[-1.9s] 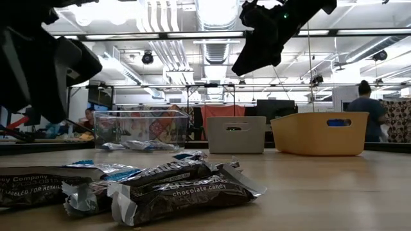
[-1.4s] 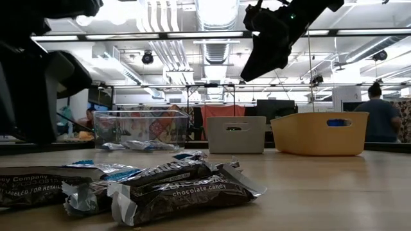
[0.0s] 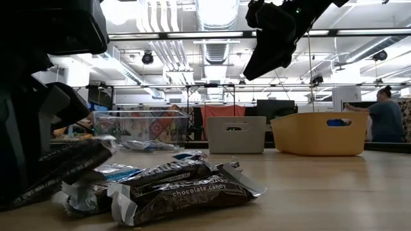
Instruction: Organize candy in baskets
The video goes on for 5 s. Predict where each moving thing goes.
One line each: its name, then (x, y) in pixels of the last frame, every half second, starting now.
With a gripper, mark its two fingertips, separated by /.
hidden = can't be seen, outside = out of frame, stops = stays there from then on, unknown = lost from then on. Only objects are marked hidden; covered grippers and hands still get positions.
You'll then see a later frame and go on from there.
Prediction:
brown chocolate bar: (53, 173) (108, 124) (162, 76) (197, 46) (213, 31) (217, 24) (220, 24) (260, 68) (299, 112) hidden hidden
robot's left gripper: (29, 203)/(13, 205) (52, 144)/(51, 144) (166, 61)/(166, 61) (205, 50)/(205, 50) (213, 36)/(213, 36) (220, 30)/(220, 30) (219, 35)/(221, 35) (209, 50)/(214, 50) (193, 81)/(195, 80) (192, 83)/(194, 82) (190, 84)/(192, 83)
robot's right gripper: (247, 75)/(250, 78) (251, 69)/(251, 73) (229, 20)/(228, 30) (220, 10)/(221, 20) (218, 19)/(219, 28) (217, 16)/(217, 21) (219, 22)/(219, 22) (241, 61)/(241, 61) (306, 115)/(306, 115) (306, 117)/(306, 116) (303, 118)/(310, 116)

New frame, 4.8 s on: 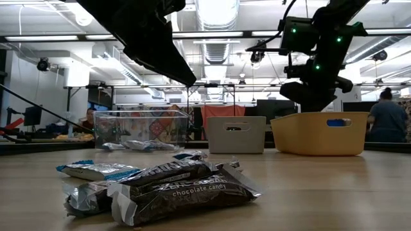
red candy packet: hidden hidden hidden hidden hidden hidden hidden hidden hidden (311, 73) (235, 58)
robot's left gripper: (192, 83)/(193, 82) (174, 83)/(173, 83) (138, 83)/(136, 84) (139, 58)/(138, 56) (147, 36)/(147, 34) stops
robot's right gripper: (304, 118)/(309, 117) (296, 105)/(303, 105) (290, 69)/(293, 75) (350, 57)/(355, 67) outside outside outside outside outside (310, 78)/(311, 81) (232, 63)/(233, 64)

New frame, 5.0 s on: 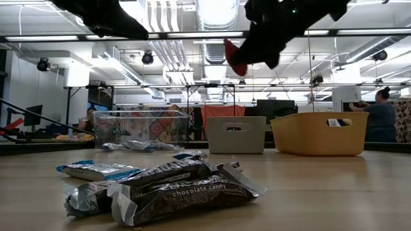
red candy packet: (235, 58) (240, 81) hidden hidden hidden hidden hidden hidden hidden hidden hidden
silver and blue candy packet: (99, 171) (99, 171) (99, 171) (99, 171) (99, 171) (99, 171) (100, 171) (102, 171) (109, 147) (117, 116) (125, 86)
robot's left gripper: (147, 37)/(147, 35) (147, 37)/(147, 35) (147, 37)/(147, 35) (147, 37)/(147, 35) (147, 52)/(145, 49) (129, 97)/(110, 89) (122, 134)/(87, 130) (121, 175)/(88, 183) (114, 184)/(96, 190) (109, 162)/(95, 164) (136, 90)/(130, 89)
robot's right gripper: (232, 63)/(233, 64) (236, 85)/(237, 86) (241, 93)/(243, 94) (240, 91)/(244, 93) (241, 79)/(243, 82) (276, 63)/(274, 69) (306, 51)/(298, 61) (310, 55)/(302, 64) stops

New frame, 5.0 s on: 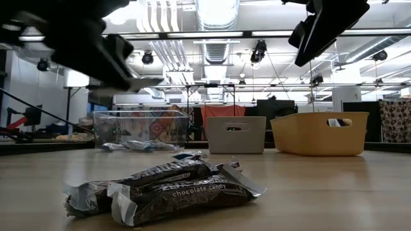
silver and blue candy packet: (125, 86) (145, 70) (130, 98) (127, 116) (114, 145) (112, 146) (112, 146) (112, 146) (112, 146) hidden hidden
robot's left gripper: (136, 90)/(130, 89) (150, 69)/(152, 68) (129, 98)/(133, 99) (126, 113)/(132, 115) (138, 112)/(144, 111) (145, 101)/(149, 100) (142, 93)/(141, 90) (115, 75)/(104, 65) (132, 87)/(121, 73) (160, 124)/(154, 116) (167, 170)/(166, 174)
robot's right gripper: (307, 55)/(300, 63) (300, 50)/(294, 58) (297, 51)/(292, 58) (296, 49)/(290, 57) (291, 51)/(286, 57) (290, 51)/(286, 57) (290, 51)/(286, 57) (290, 51)/(287, 57) (303, 45)/(299, 52) (344, 23)/(337, 33) (359, 23)/(350, 32)

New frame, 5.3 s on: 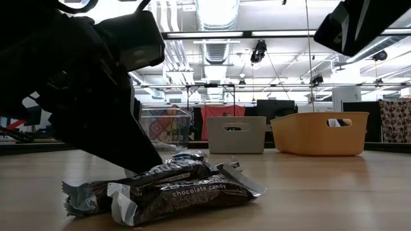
brown chocolate bar: (166, 169) (164, 142) (181, 54) (189, 29) (193, 23) (194, 21) (214, 35) (270, 69) (310, 86) (314, 103) hidden
robot's left gripper: (156, 184)/(156, 191) (155, 153)/(155, 153) (179, 50)/(179, 49) (186, 39)/(186, 38) (189, 34)/(189, 33) (191, 30)/(191, 30) (190, 31)/(193, 28) (184, 46)/(188, 41) (187, 52)/(192, 48) (185, 56)/(190, 52) (186, 67)/(193, 61)
robot's right gripper: (360, 42)/(351, 50) (339, 57)/(331, 63) outside/(240, 5) outside outside/(205, 18) (203, 8)/(203, 13) (212, 22)/(212, 22) (273, 64)/(273, 64) (305, 80)/(306, 80) (307, 92)/(309, 90) (305, 93)/(309, 89)

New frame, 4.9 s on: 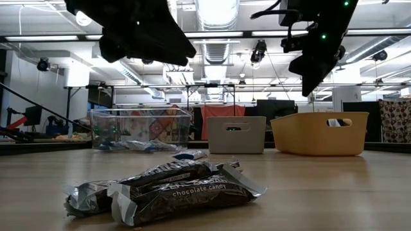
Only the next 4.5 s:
silver and blue candy packet: (190, 156) (190, 156) (190, 156) (190, 156) (190, 156) (188, 134) (185, 106) (182, 79) (150, 66) (139, 82)
robot's left gripper: (187, 61)/(193, 55) (186, 101)/(199, 98) (180, 131)/(194, 137) (190, 140)/(205, 144) (186, 146)/(200, 149) (178, 156)/(187, 158) (180, 159)/(181, 160) (183, 100)/(183, 100) (137, 64)/(137, 64) (133, 87)/(133, 87)

